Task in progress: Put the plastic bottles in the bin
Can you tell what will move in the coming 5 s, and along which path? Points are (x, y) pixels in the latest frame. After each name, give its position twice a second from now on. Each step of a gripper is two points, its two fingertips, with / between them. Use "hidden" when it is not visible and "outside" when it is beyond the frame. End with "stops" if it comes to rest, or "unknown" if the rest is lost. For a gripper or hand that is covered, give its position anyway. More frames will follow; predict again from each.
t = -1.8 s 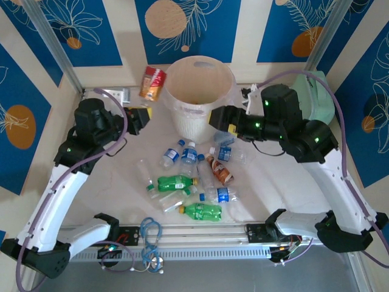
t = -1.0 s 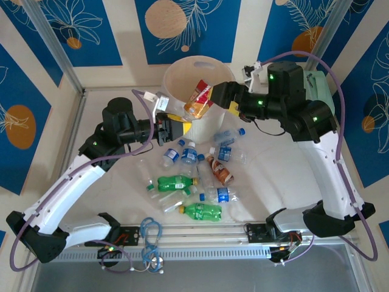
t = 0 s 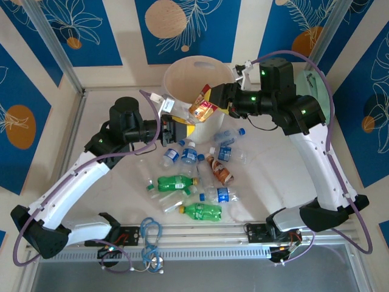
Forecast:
bottle with red and gold label: (204, 105) (215, 83) (211, 81) (204, 86) (196, 98) (196, 100) (194, 107) hidden (193, 111) stops
clear bottle with white and green label: (146, 177) (146, 177) (146, 177) (146, 177) (146, 177) (146, 177) (146, 177) (146, 177) (146, 177) (150, 163) (155, 141)
robot's left gripper: (192, 123)/(194, 125) (170, 110)/(188, 118) (139, 118)/(162, 116) (128, 126)/(151, 120) (129, 127)/(152, 121) (130, 131)/(152, 125) (123, 164)/(145, 155) (133, 169)/(153, 161) (137, 169)/(152, 163) (137, 169)/(148, 164) (139, 138)/(148, 132)
robot's right gripper: (212, 91)/(219, 97) (226, 70)/(235, 76) (223, 58)/(233, 62) (208, 75)/(218, 77) (200, 90)/(210, 91) (199, 92)/(208, 93) (197, 88)/(217, 91) (197, 81)/(220, 84) (197, 123)/(219, 122) (201, 138)/(221, 140) (189, 136)/(207, 140)

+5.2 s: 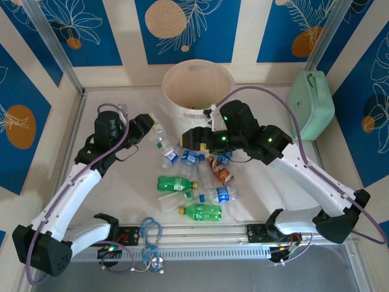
clear bottle with white and green label: (157, 131) (163, 112) (166, 106) (168, 104) (171, 101) (181, 85) (193, 85) (200, 104) stops
robot's left gripper: (147, 124)/(153, 117) (159, 101)/(158, 94) (166, 97)/(163, 91) (166, 97)/(163, 91) (169, 98)/(166, 93) (173, 99)/(168, 87) (157, 110)/(165, 99) (153, 117)/(165, 107) (152, 117)/(163, 108) (150, 128)/(163, 119) (144, 143)/(158, 132)
robot's right gripper: (186, 133)/(202, 137) (182, 124)/(194, 131) (178, 123)/(185, 127) (179, 123)/(184, 126) (180, 120)/(185, 124) (190, 108)/(194, 112) (198, 86)/(204, 91) (196, 85)/(211, 94) (201, 164)/(221, 159) (194, 217)/(209, 200) (189, 214)/(203, 197)

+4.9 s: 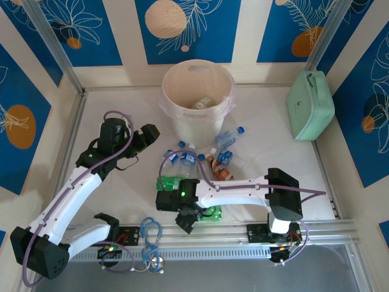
green bottle with yellow cap: (202, 212) (202, 214) (203, 216) (203, 210) (204, 185) (210, 143) (214, 109) (211, 104) (209, 99) (202, 86) (194, 79)
robot's left gripper: (144, 140)/(158, 130) (144, 146)/(157, 135) (143, 147)/(155, 136) (142, 146)/(155, 134) (143, 134)/(155, 122) (161, 113)/(167, 106) (195, 115)/(196, 114) (204, 111)/(202, 110) (207, 109)/(205, 107) (202, 102)/(201, 101) (184, 78)/(188, 73)
robot's right gripper: (189, 215)/(204, 198) (191, 215)/(204, 198) (195, 212)/(205, 198) (195, 209)/(204, 197) (198, 175)/(211, 168) (226, 115)/(237, 121) (221, 91)/(225, 100) (219, 81)/(220, 92) (220, 79)/(220, 90) (226, 79)/(227, 96) (253, 103)/(262, 122)

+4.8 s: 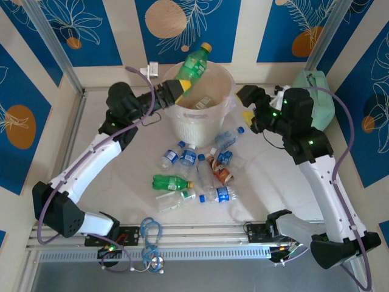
green bottle with yellow cap: (191, 71) (199, 92) (195, 106) (184, 108) (184, 108) (184, 108) (184, 108) (184, 108) (184, 108) (184, 108) hidden
clear bottle with blue cap and pale blue label: (228, 138) (228, 138) (228, 138) (228, 138) (228, 138) (228, 138) (229, 138) (232, 139) (243, 137) (244, 131) (226, 128)
robot's left gripper: (188, 83)/(190, 80) (183, 86)/(190, 79) (180, 86)/(191, 77) (164, 92)/(175, 89) (163, 122)/(173, 120) (164, 125)/(173, 123) (164, 125)/(173, 122) (163, 124)/(173, 121) (162, 119)/(173, 116) (186, 122)/(194, 123) (198, 122)/(207, 130)
robot's right gripper: (245, 88)/(251, 107) (255, 119)/(266, 137) (259, 124)/(271, 141) (252, 122)/(263, 137) (239, 125)/(250, 139) (235, 126)/(246, 140) (235, 131)/(243, 141) (239, 133)/(246, 141) (254, 125)/(260, 134) (259, 115)/(264, 125) (234, 107)/(239, 115)

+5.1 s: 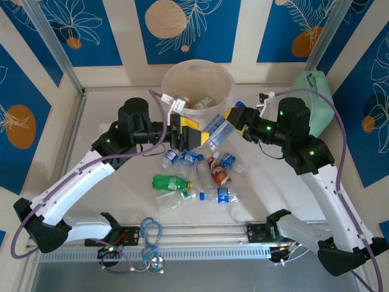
clear bottle with blue cap and pale blue label: (221, 128) (217, 127) (215, 127) (213, 126) (205, 107) (202, 73) (203, 87) (205, 101) (207, 99) stops
robot's left gripper: (200, 123)/(210, 133) (206, 129)/(218, 143) (205, 129)/(215, 141) (205, 130)/(213, 139) (193, 114)/(204, 122) (192, 77)/(205, 80) (191, 82)/(203, 84) (190, 83)/(208, 86) (179, 82)/(198, 84) (161, 114)/(179, 116) (157, 123)/(174, 124)
robot's right gripper: (232, 107)/(237, 115) (226, 109)/(232, 116) (222, 108)/(229, 116) (222, 105)/(231, 116) (255, 113)/(265, 130) (255, 131)/(266, 148) (253, 142)/(266, 158) (252, 146)/(266, 162) (236, 161)/(255, 169) (238, 158)/(260, 163) (233, 158)/(255, 159)

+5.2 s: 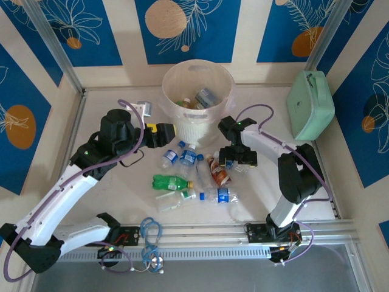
clear bottle with white cap and blue label: (232, 162) (236, 161) (235, 160) (232, 149) (224, 143) (209, 141) (197, 141) (197, 141) (182, 114) (184, 99) (182, 91)
robot's left gripper: (157, 124)/(174, 124) (157, 124)/(174, 125) (158, 124)/(174, 125) (157, 125)/(175, 125) (165, 118)/(182, 116) (192, 110)/(201, 107) (198, 110)/(201, 109) (199, 110)/(200, 110) (170, 89)/(172, 86) (164, 77)/(163, 74) (161, 69)/(159, 67)
robot's right gripper: (233, 160)/(254, 160) (235, 158)/(255, 163) (235, 160)/(250, 164) (236, 158)/(248, 162) (216, 141)/(228, 142) (195, 142)/(206, 139) (191, 142)/(202, 139) (191, 142)/(202, 139) (204, 127)/(223, 128) (199, 110)/(212, 118) (198, 91)/(206, 104)

